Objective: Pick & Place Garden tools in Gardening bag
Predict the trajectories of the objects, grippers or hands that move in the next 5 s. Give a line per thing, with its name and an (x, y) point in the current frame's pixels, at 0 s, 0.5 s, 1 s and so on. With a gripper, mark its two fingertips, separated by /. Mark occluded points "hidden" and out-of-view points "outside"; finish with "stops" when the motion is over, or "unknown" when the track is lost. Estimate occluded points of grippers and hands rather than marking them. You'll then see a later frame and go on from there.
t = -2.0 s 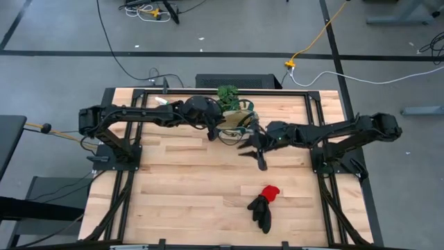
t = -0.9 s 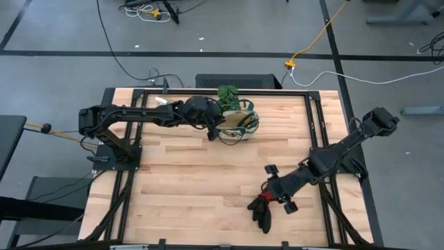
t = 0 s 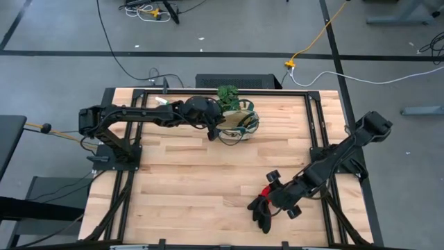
black and red gloves: (264, 208) (264, 208) (264, 208) (262, 209) (261, 209) (251, 196) (242, 178) (238, 148) (235, 129) (237, 120) (239, 116)
robot's left gripper: (224, 118)/(225, 120) (224, 118)/(225, 120) (224, 118)/(225, 120) (224, 118)/(225, 121) (224, 118)/(225, 121) (224, 118)/(225, 121) (220, 114)/(222, 117) (216, 112)/(218, 115) (215, 113)/(216, 116) (214, 114)/(215, 117) (218, 113)/(219, 115)
robot's right gripper: (274, 205)/(268, 195) (273, 202)/(267, 193) (271, 201)/(266, 192) (268, 202)/(264, 195) (266, 198)/(266, 198) (260, 188)/(260, 187) (249, 166)/(249, 166) (248, 140)/(248, 140) (246, 121)/(247, 121) (247, 112)/(247, 111) (248, 112)/(248, 112)

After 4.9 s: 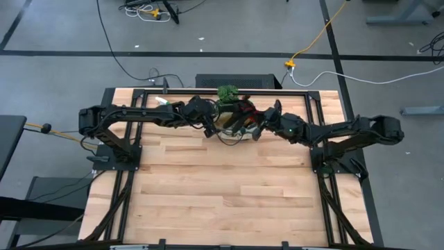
robot's left gripper: (215, 114)/(216, 116) (225, 114)/(226, 116) (231, 111)/(232, 114) (233, 110)/(234, 113) (233, 106)/(236, 115) (240, 110)/(241, 113) (240, 109)/(240, 109) (240, 108)/(240, 108) stops
robot's right gripper: (249, 112)/(249, 112) (245, 113)/(245, 113) (243, 114)/(243, 114) (242, 116)/(242, 115) (242, 116)/(242, 116) (242, 117)/(242, 116) (241, 117)/(242, 116) (241, 117)/(244, 113) (243, 115)/(246, 111) (243, 118)/(246, 114) (242, 119)/(245, 114)

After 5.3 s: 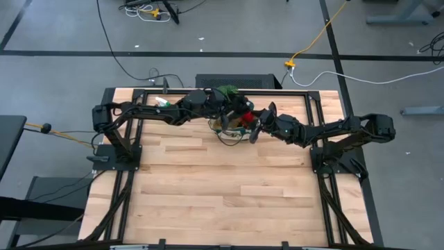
black and red gloves: (241, 111) (242, 111) (244, 111) (244, 113) (244, 116) (244, 120) stops
robot's left gripper: (239, 105)/(239, 105) (240, 104)/(240, 104) (239, 104)/(239, 104) (241, 111)/(241, 111) (241, 107)/(241, 107) (243, 116)/(243, 116) (249, 119)/(249, 119) (249, 123)/(249, 123) (249, 123)/(249, 123) (248, 122)/(248, 123) (247, 118)/(250, 123)
robot's right gripper: (242, 119)/(247, 111) (243, 117)/(249, 109) (245, 114)/(252, 106) (247, 112)/(254, 104) (247, 112)/(254, 104) (249, 109)/(257, 100) stops

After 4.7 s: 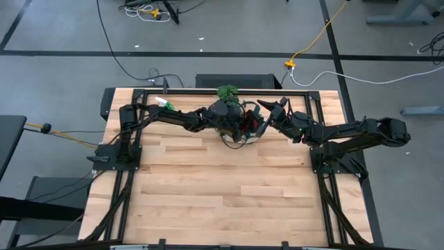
robot's left gripper: (248, 121)/(249, 124) (247, 117)/(250, 122) (247, 115)/(249, 119) (247, 109)/(250, 114) (246, 103)/(248, 108) (225, 99)/(229, 105) (195, 103)/(200, 107) (171, 108)/(177, 111) (157, 110)/(164, 112) stops

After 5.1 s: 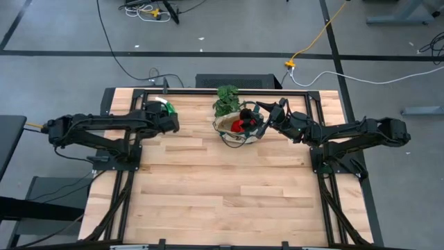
green spray bottle: (166, 108) (166, 108) (166, 108) (167, 108) (169, 107) (173, 106) (177, 105) (180, 105) (184, 104) stops
robot's left gripper: (157, 109)/(163, 110) (157, 114)/(163, 115) (161, 113)/(166, 114) (162, 109)/(168, 110) (166, 105)/(171, 106) (172, 104)/(177, 106) (172, 102)/(177, 105) (174, 102)/(180, 105) (180, 101)/(187, 105) (182, 98)/(188, 102) (183, 98)/(189, 103)

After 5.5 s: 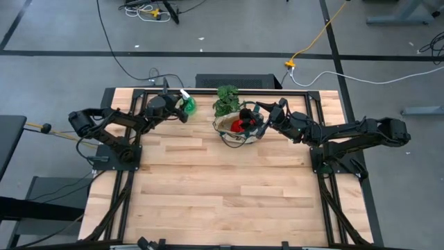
green spray bottle: (188, 103) (187, 103) (186, 102) (186, 101) (188, 101) (189, 101) (196, 106) (206, 113) (216, 120) (223, 122) (228, 124)
robot's left gripper: (183, 97)/(188, 102) (183, 97)/(188, 102) (181, 96)/(187, 101) (180, 95)/(188, 101) (186, 93)/(193, 99) (191, 93)/(194, 96) (196, 95)/(199, 99) (202, 102)/(205, 106) (217, 109)/(219, 115) (234, 111)/(236, 116) (236, 113)/(237, 119)

